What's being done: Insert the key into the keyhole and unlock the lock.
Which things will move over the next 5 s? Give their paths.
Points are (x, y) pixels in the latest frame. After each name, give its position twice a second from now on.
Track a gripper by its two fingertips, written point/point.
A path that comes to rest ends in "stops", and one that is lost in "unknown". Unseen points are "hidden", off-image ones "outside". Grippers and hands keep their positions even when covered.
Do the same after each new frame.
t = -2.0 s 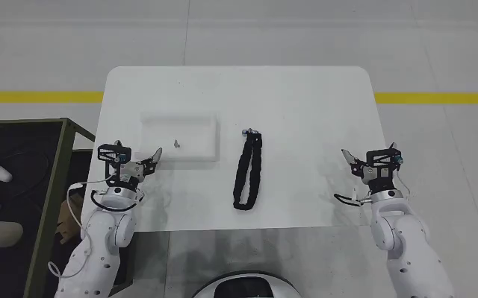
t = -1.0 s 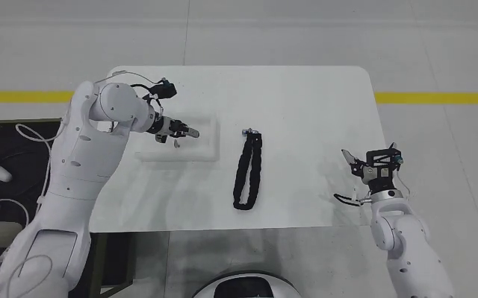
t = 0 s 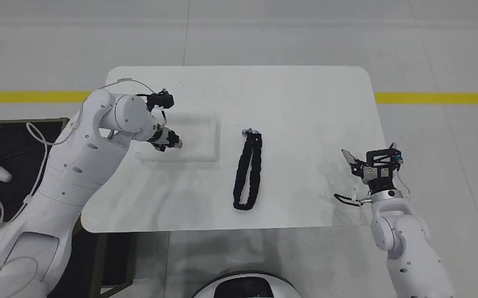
small silver key: hidden hidden (173, 140) (177, 110) (164, 110) stops
robot's left gripper: (164, 142)/(184, 145) (171, 142)/(184, 144) (171, 137)/(172, 137) (173, 108)/(173, 108) (159, 110)/(159, 109) stops
robot's right gripper: (341, 151)/(390, 145) (341, 151)/(390, 145) (341, 151)/(390, 145) (341, 151)/(390, 145) (341, 151)/(390, 145) (317, 146)/(363, 134) (231, 153)/(272, 141) (231, 153)/(272, 140) (231, 153)/(272, 140) (227, 158)/(269, 144) (228, 146)/(270, 139)

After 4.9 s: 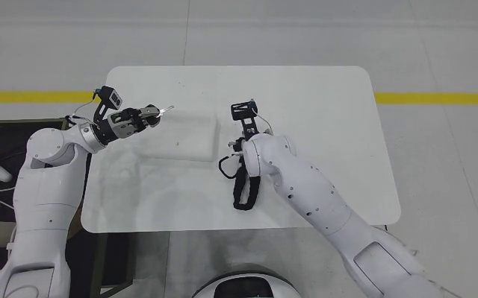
black fabric-covered chain lock: (248, 169) (248, 169) (247, 169) (250, 171) (252, 173) (253, 174) (253, 174) (254, 158) (248, 148) (237, 160) (244, 161)
robot's right gripper: (228, 146)/(271, 138) (236, 141)/(262, 137) (248, 138)/(248, 138) (258, 137)/(259, 137) (259, 141)/(259, 141) (259, 141)/(259, 141) (259, 141)/(259, 141) (255, 133)/(255, 133) (254, 132)/(254, 132) (221, 147)/(221, 147) (241, 137)/(242, 137)

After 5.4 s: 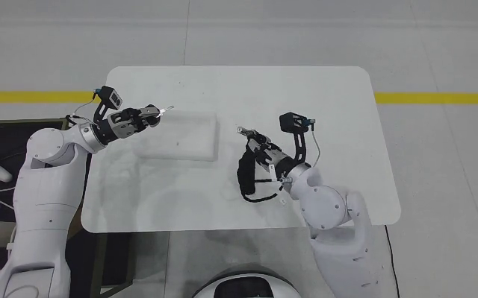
small silver key: (164, 110) (164, 110) (182, 123) (196, 136) (196, 136) (196, 139) (192, 129) (187, 119) (181, 111) (181, 123) (181, 136)
black fabric-covered chain lock: (249, 162) (239, 160) (235, 155) (229, 154) (229, 159) (230, 160) (248, 148) (262, 142) (256, 158) (253, 162) (250, 166)
robot's left gripper: (159, 110)/(159, 109) (159, 110)/(159, 109) (176, 122)/(176, 122) (192, 135)/(192, 135) (192, 135)/(192, 135) (192, 138)/(193, 138) (181, 118)/(181, 119) (184, 121)/(185, 121) (187, 116)/(187, 117) (192, 120)/(192, 121) (176, 136)/(176, 137)
robot's right gripper: (250, 142)/(250, 142) (230, 139)/(230, 140) (233, 130)/(233, 130) (223, 131)/(224, 132) (223, 139)/(223, 139) (223, 141)/(223, 141) (235, 131)/(236, 131) (280, 125)/(281, 125) (251, 140)/(252, 141) (251, 143)/(251, 143) (240, 152)/(241, 153)

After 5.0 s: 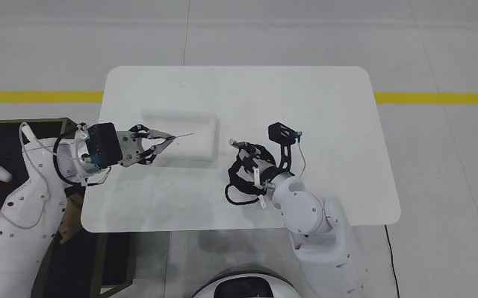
small silver key: (181, 136) (182, 147) (184, 157) (183, 160) (183, 160) (184, 164) (182, 163) (179, 161) (180, 156) (184, 146) (183, 145)
black fabric-covered chain lock: (250, 166) (246, 166) (240, 170) (229, 175) (218, 179) (219, 181) (223, 179) (227, 176) (231, 175) (237, 177) (246, 179)
robot's left gripper: (176, 136)/(176, 137) (180, 137)/(180, 138) (177, 165)/(177, 165) (175, 158)/(175, 158) (177, 166)/(177, 166) (178, 166)/(178, 166) (180, 169)/(180, 169) (175, 163)/(175, 164) (171, 160)/(171, 161) (178, 146)/(178, 146) (175, 144)/(175, 145)
robot's right gripper: (240, 152)/(241, 153) (241, 148)/(242, 149) (230, 153)/(231, 153) (214, 165)/(215, 165) (208, 170)/(209, 170) (208, 172)/(209, 172) (210, 174)/(210, 174) (219, 164)/(219, 164) (222, 162)/(223, 162) (227, 163)/(227, 163) (236, 171)/(237, 171)

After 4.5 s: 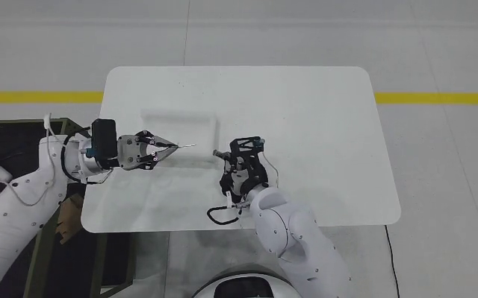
small silver key: (184, 146) (183, 145) (181, 145) (181, 145) (181, 145) (181, 145) (184, 142) (188, 139) (191, 137) (193, 137) (196, 144)
black fabric-covered chain lock: (237, 177) (246, 179) (252, 183) (247, 189) (248, 189) (247, 189) (240, 174) (231, 157) (226, 145) (232, 159) (229, 163)
robot's left gripper: (178, 146)/(178, 146) (175, 144)/(175, 145) (176, 143)/(176, 143) (176, 143)/(176, 143) (176, 143)/(176, 143) (176, 143)/(176, 143) (176, 143)/(176, 143) (176, 141)/(176, 141) (183, 134)/(183, 134) (184, 133)/(184, 133) (189, 143)/(188, 143)
robot's right gripper: (227, 163)/(227, 163) (236, 171)/(237, 171) (216, 174)/(240, 165) (222, 185)/(254, 153) (231, 179)/(250, 157) (238, 171)/(239, 169) (250, 154)/(250, 154) (247, 149)/(248, 148) (237, 135)/(238, 135) (233, 144)/(233, 144) (230, 149)/(230, 149)

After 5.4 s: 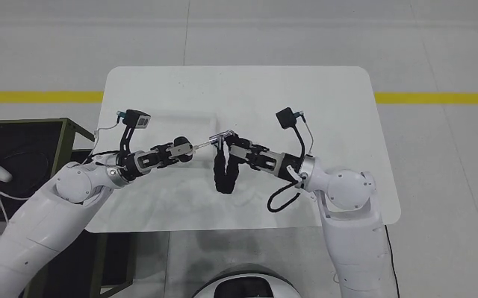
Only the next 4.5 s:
small silver key: (199, 146) (199, 145) (198, 150) (201, 153) (204, 153) (206, 152) (209, 152) (212, 146) (235, 136) (264, 125)
black fabric-covered chain lock: (227, 161) (227, 163) (225, 166) (223, 170) (223, 171) (226, 170) (227, 167) (229, 165) (244, 158) (261, 150)
robot's left gripper: (192, 145)/(192, 145) (193, 145)/(192, 145) (191, 150)/(191, 150) (194, 152)/(194, 152) (198, 154)/(198, 154) (201, 154)/(201, 155) (204, 152)/(204, 153) (207, 146)/(207, 146) (207, 148)/(207, 149) (192, 130)/(212, 166)
robot's right gripper: (230, 150)/(230, 150) (227, 153)/(228, 152) (227, 157)/(227, 157) (224, 161)/(224, 161) (225, 161)/(225, 161) (227, 161)/(227, 161) (228, 157)/(229, 157) (232, 155)/(232, 154) (234, 151)/(234, 151) (279, 130)/(280, 130)

